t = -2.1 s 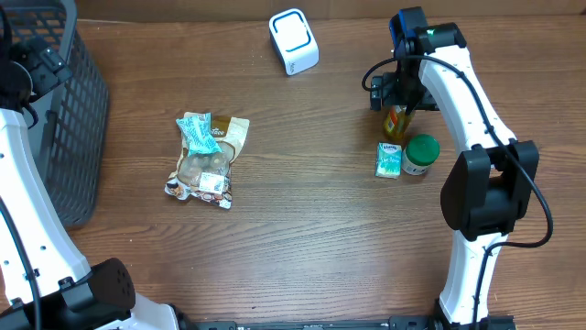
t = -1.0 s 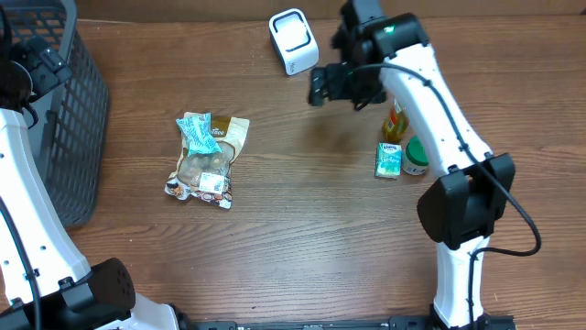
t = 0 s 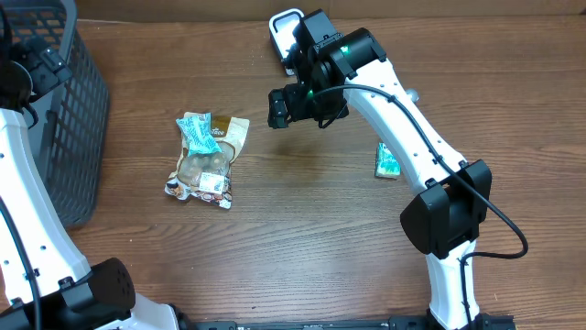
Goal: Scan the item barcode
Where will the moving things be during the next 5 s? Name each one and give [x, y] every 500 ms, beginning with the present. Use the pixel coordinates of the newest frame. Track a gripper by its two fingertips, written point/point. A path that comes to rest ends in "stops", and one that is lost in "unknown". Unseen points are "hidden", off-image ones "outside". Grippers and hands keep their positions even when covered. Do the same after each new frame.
robot's right gripper: [272, 122]/[314, 117] [272, 122]/[314, 117] [272, 122]/[314, 118] [259, 103]/[299, 98] [225, 96]/[250, 96] [205, 136]/[228, 131] [200, 141]/[219, 135] [214, 141]/[214, 141] [216, 135]/[216, 135] [205, 130]/[222, 125] [205, 147]/[212, 145]

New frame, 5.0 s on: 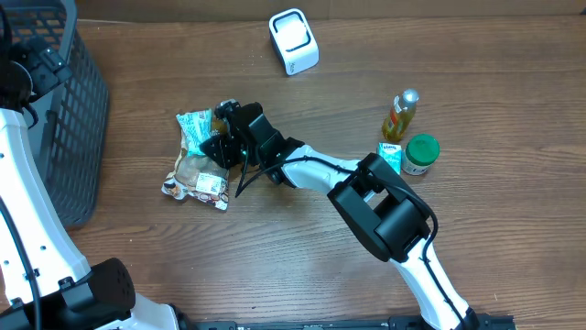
teal packet: [197, 131] [193, 129] [207, 127] [210, 127] [208, 127] [230, 127] [268, 127] [292, 133] [297, 150] [302, 166] [303, 170]
robot's right gripper: [205, 147]/[212, 145] [207, 135]/[207, 135] [252, 118]/[252, 118] [236, 121]/[252, 117] [220, 136]/[235, 128] [226, 131]/[226, 131] [255, 115]/[255, 115] [311, 163]/[312, 163] [307, 201]/[320, 202] [303, 168]/[319, 170] [298, 159]/[315, 161]

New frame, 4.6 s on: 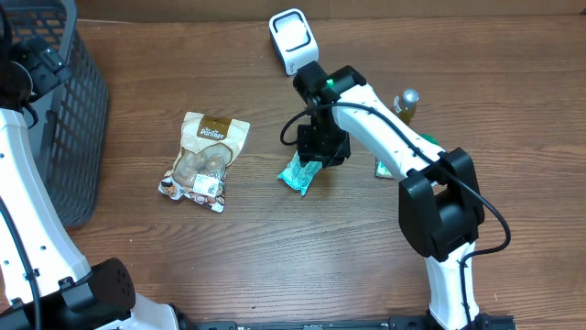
robot's right gripper: [304, 164]/[321, 166] [298, 159]/[315, 161] [304, 166]/[317, 169] [299, 169]/[324, 172] [287, 161]/[302, 163] [286, 180]/[298, 182] [280, 181]/[300, 185] [277, 183]/[305, 183] [292, 178]/[311, 179] [295, 181]/[314, 181] [289, 184]/[317, 184]

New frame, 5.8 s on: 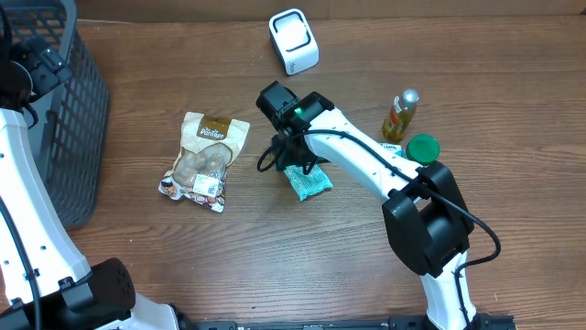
teal packet: [305, 174] [307, 174] [309, 174] [310, 173] [307, 171] [298, 161] [291, 154] stops
robot's right gripper: [286, 161]/[313, 158] [291, 163]/[306, 162] [284, 169]/[316, 163] [280, 175]/[319, 171] [303, 195]/[309, 196] [314, 184]/[326, 186] [304, 178]/[326, 183] [301, 177]/[336, 185] [297, 147]/[322, 160] [298, 153]/[321, 168] [299, 155]/[319, 169]

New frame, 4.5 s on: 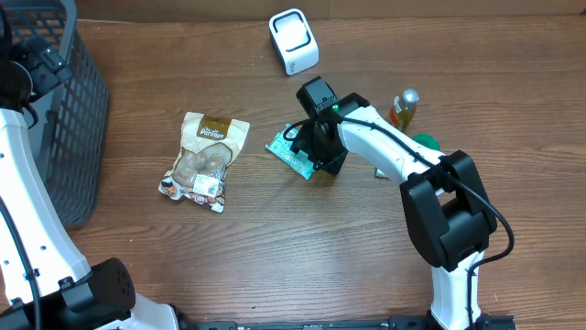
robot's right gripper: [298, 153]/[321, 168] [299, 155]/[319, 169] [293, 150]/[324, 171] [294, 152]/[324, 170] [297, 152]/[319, 166] [301, 156]/[319, 169] [306, 159]/[314, 165] [309, 158]/[309, 158] [300, 157]/[312, 158] [298, 163]/[317, 173] [311, 151]/[322, 156]

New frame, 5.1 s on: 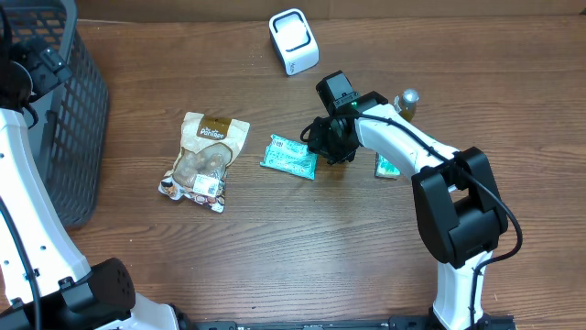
robot's right gripper: [311, 149]/[323, 155] [306, 162]/[329, 178] [302, 170]/[316, 186] [307, 167]/[320, 181] [297, 158]/[314, 172] [288, 169]/[299, 177] [289, 169]/[298, 177] [293, 162]/[309, 174] [296, 163]/[306, 171] [298, 164]/[304, 169] [300, 166]/[302, 167]

